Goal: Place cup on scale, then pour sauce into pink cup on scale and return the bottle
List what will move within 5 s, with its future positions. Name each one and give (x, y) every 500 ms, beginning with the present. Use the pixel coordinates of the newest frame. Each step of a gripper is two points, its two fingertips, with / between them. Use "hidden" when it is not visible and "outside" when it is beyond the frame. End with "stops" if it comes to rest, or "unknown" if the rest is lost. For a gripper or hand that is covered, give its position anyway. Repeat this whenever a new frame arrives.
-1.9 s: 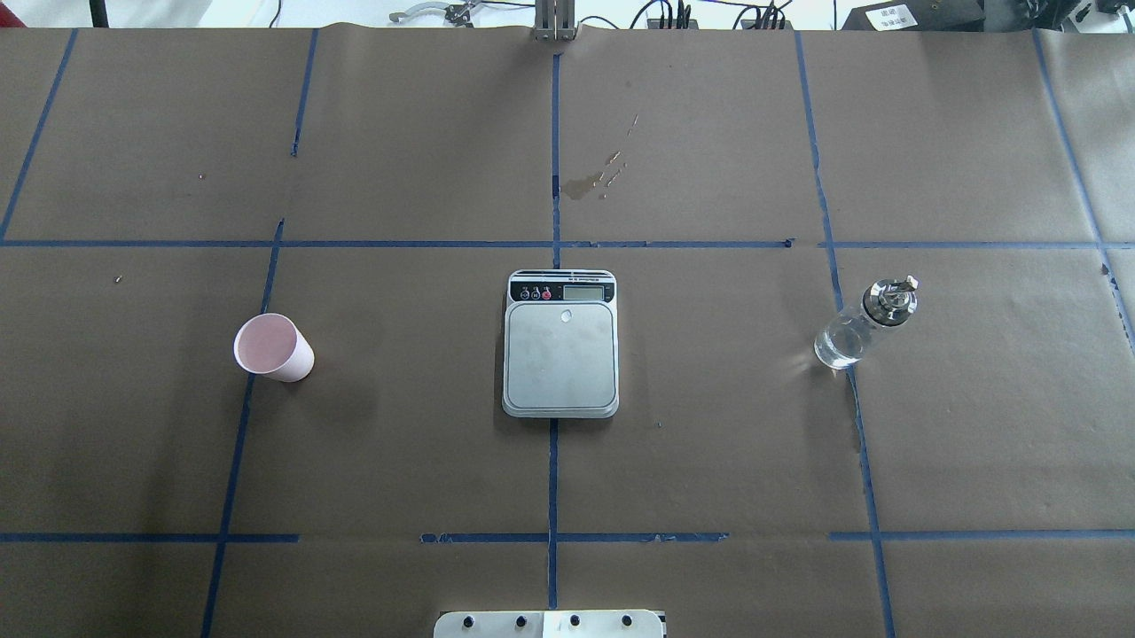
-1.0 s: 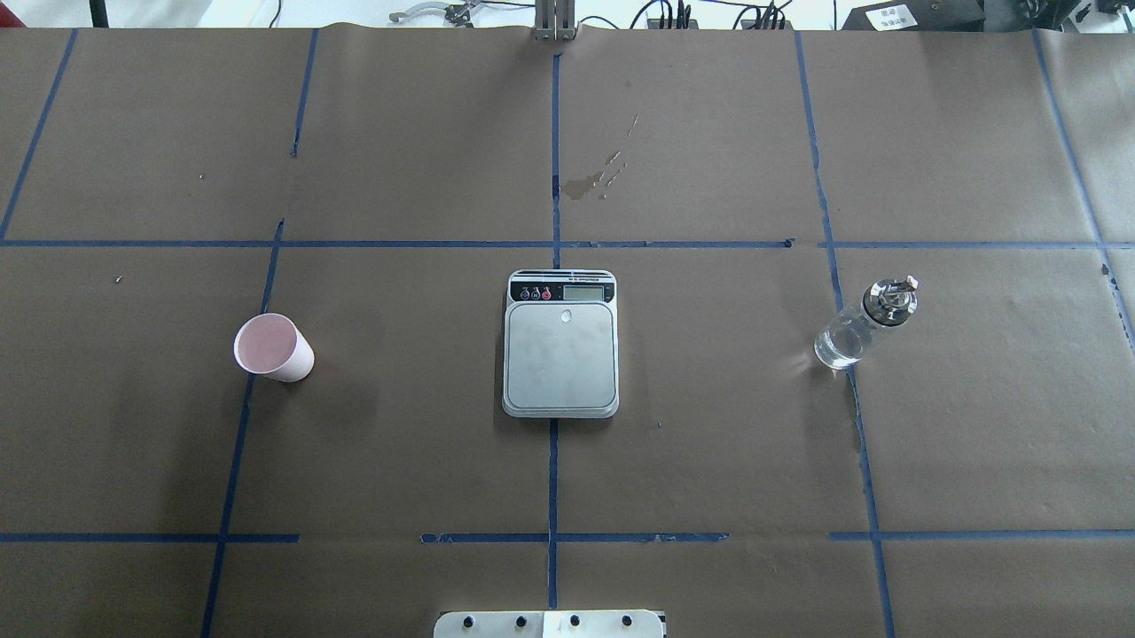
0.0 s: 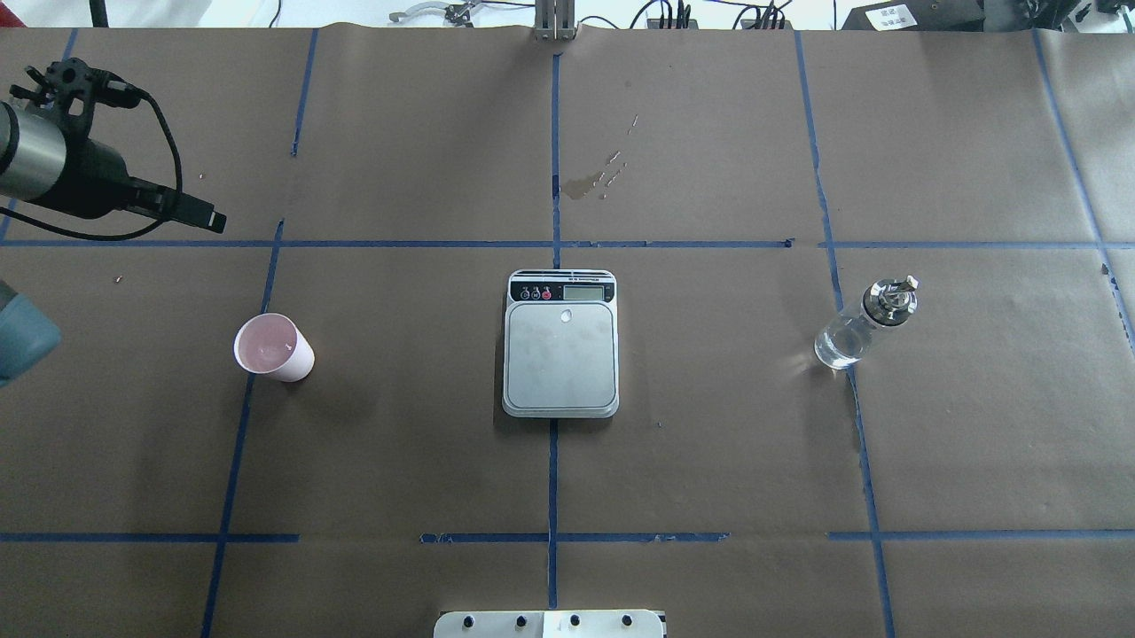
pink cup: (275, 347) (275, 347) (275, 347) (275, 347) (275, 347) (275, 347) (276, 345) (280, 340) (336, 312) (441, 289) (536, 312)
robot's left gripper: (163, 209)/(220, 224) (138, 258)/(199, 270) (149, 311)/(212, 312) (180, 339)/(243, 336) (206, 347)/(268, 343) (216, 347)/(271, 343) (236, 349)/(262, 347) (251, 346)/(253, 346) (283, 323)/(285, 323) (434, 289)/(436, 288) (523, 327)/(525, 326)

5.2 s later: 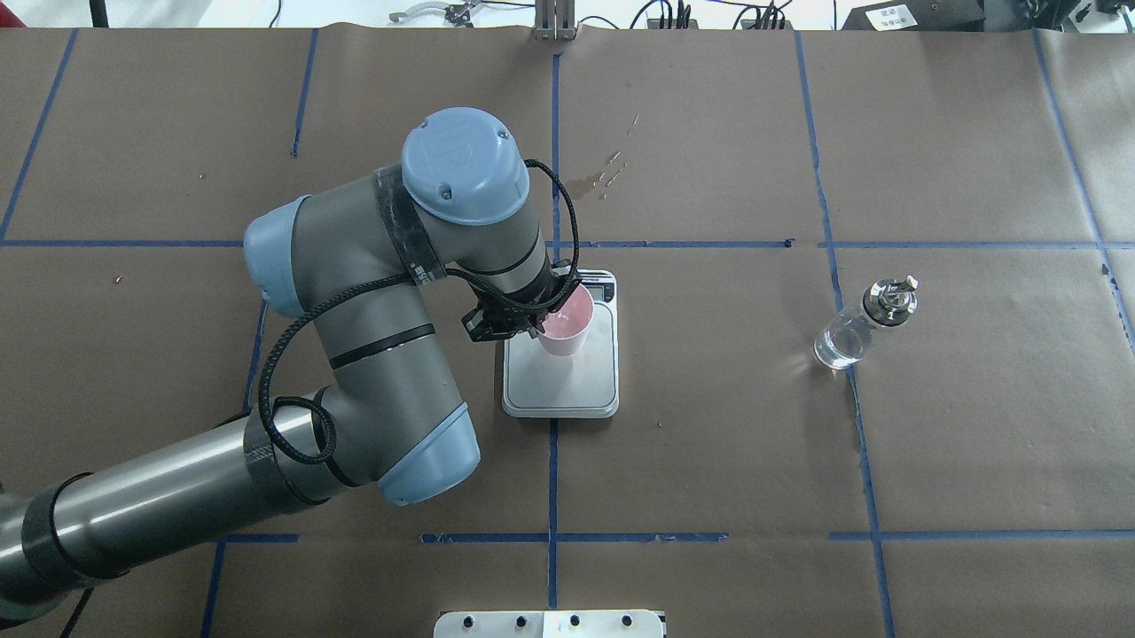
robot's left gripper: (534, 330)/(536, 329) (535, 335)/(537, 334) (518, 344)/(537, 336) (493, 336)/(562, 309) (445, 278)/(520, 249) (339, 208)/(418, 188) (217, 164)/(298, 161) (32, 145)/(106, 178) outside outside outside
robot's right gripper: outside outside outside outside outside (1093, 288)/outside (972, 338)/(1052, 356) (902, 364)/(981, 373) (856, 353)/(931, 356) (823, 330)/(896, 333) (814, 322)/(885, 324)

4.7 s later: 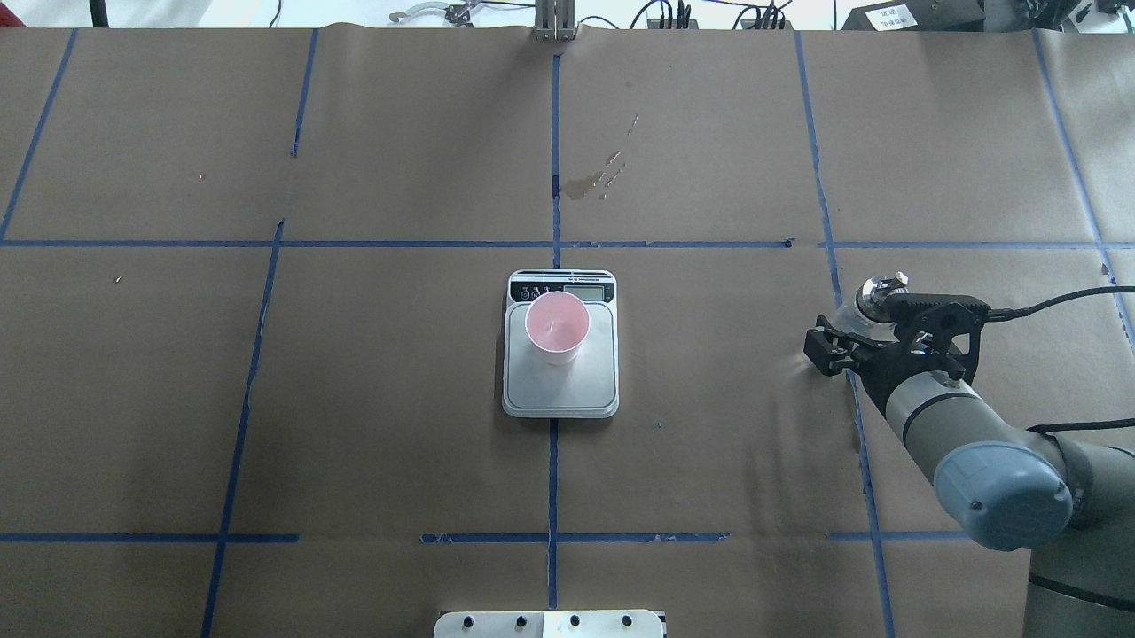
clear glass bottle with metal spout: (858, 323) (859, 322) (860, 321) (859, 316) (858, 307) (857, 298) (829, 269) (804, 252) (782, 257) (757, 263) (726, 271)
robot's right gripper: (819, 325)/(891, 328) (814, 322)/(884, 324) (816, 324)/(885, 326) (807, 322)/(876, 323) (813, 316)/(866, 315) (822, 293)/(871, 287) (811, 263)/(863, 248) (773, 240)/(824, 216) (760, 249)/(807, 217) (731, 272)/(769, 239) (711, 282)/(741, 247)

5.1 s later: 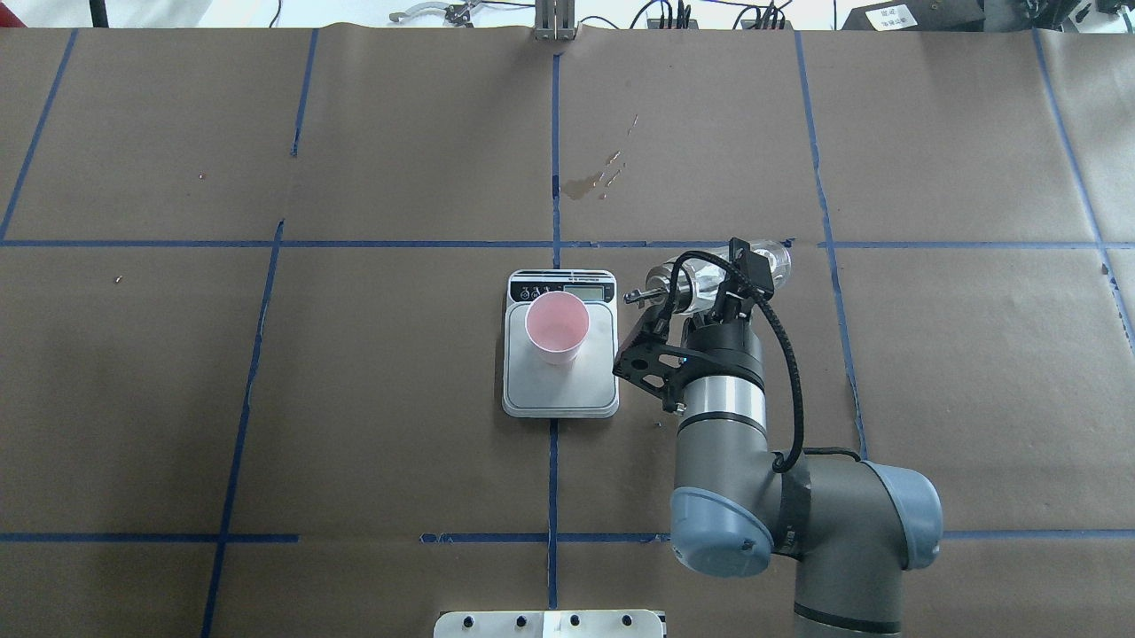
clear glass bottle with metal spout: (716, 273) (708, 265) (711, 248) (709, 238) (709, 233) (708, 231) (706, 232) (702, 243) (696, 246) (694, 240) (718, 217)
robot's right gripper: (708, 281)/(735, 246) (702, 269)/(719, 234) (713, 249)/(717, 214) (716, 239)/(710, 205) (719, 233)/(708, 199) (718, 231)/(708, 197) (710, 233)/(708, 198) (702, 247)/(712, 211) (690, 253)/(715, 214) (682, 259)/(727, 225) (687, 238)/(745, 220)

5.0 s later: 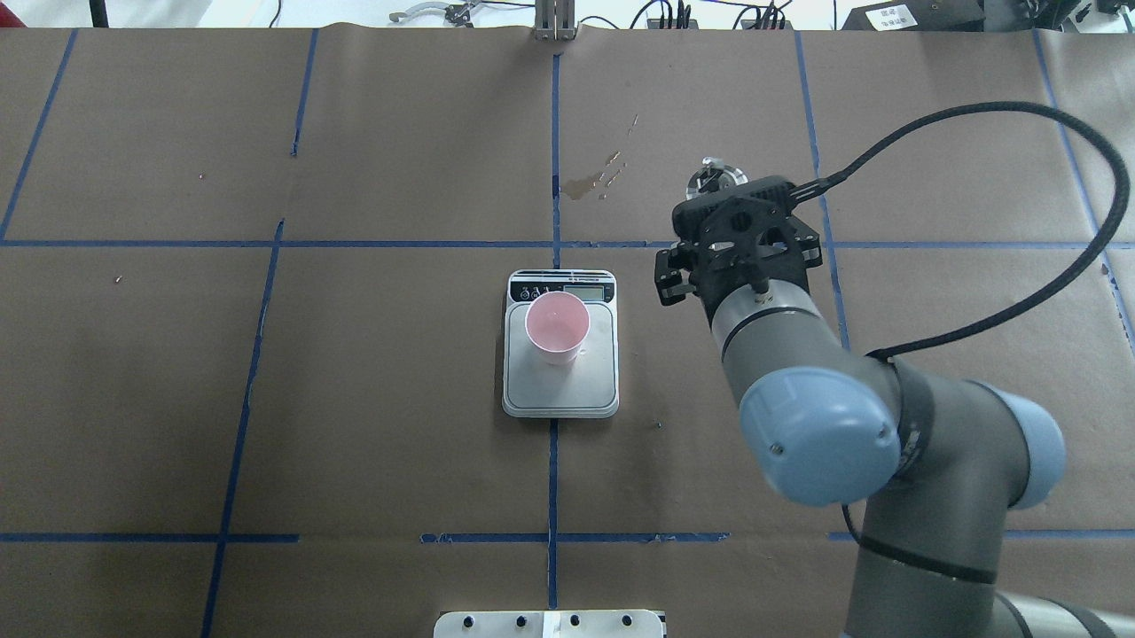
clear glass bottle with metal spout: (718, 216) (774, 199) (826, 226) (868, 239) (865, 277) (865, 293) (865, 301) (863, 306) (861, 311) stops
robot's right gripper: (688, 237)/(746, 219) (738, 207)/(794, 201) (790, 232)/(841, 237) (830, 237)/(878, 243) (829, 274)/(877, 277) (832, 292)/(880, 296) (830, 301)/(877, 305) (830, 306)/(877, 309) (829, 309)/(876, 312) (827, 310)/(878, 314) (820, 311)/(888, 316)

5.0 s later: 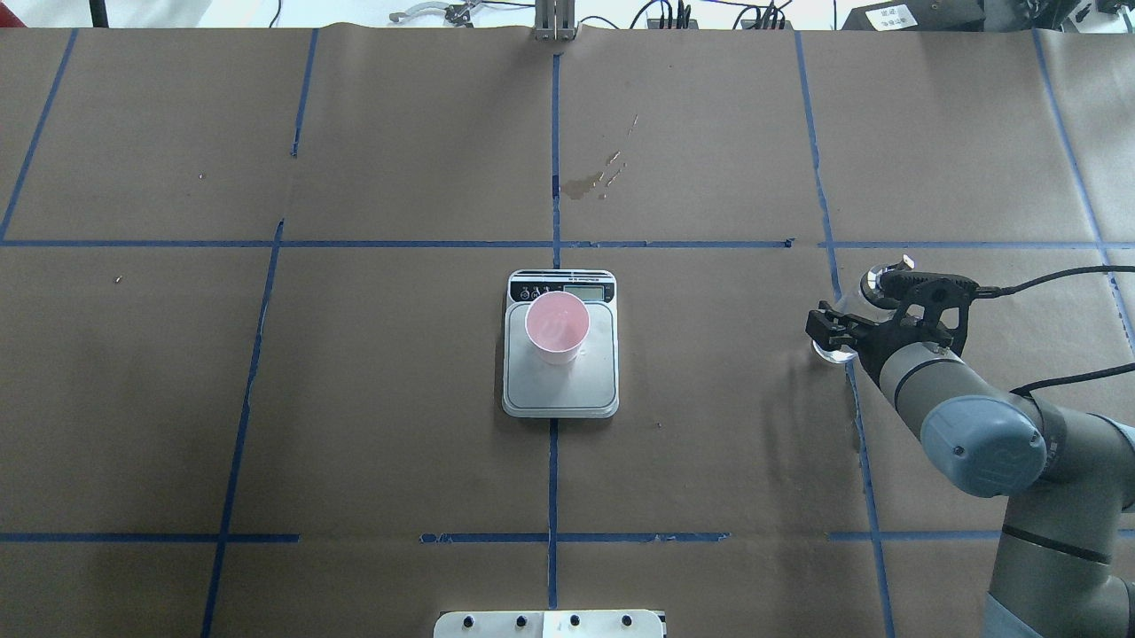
robot's right gripper: (820, 311)/(888, 317) (821, 319)/(889, 324) (828, 351)/(897, 356) (833, 424)/(908, 428) (828, 505)/(909, 512) (871, 430)/(951, 454) (953, 232)/(1022, 281) (1111, 107)/outside outside outside outside

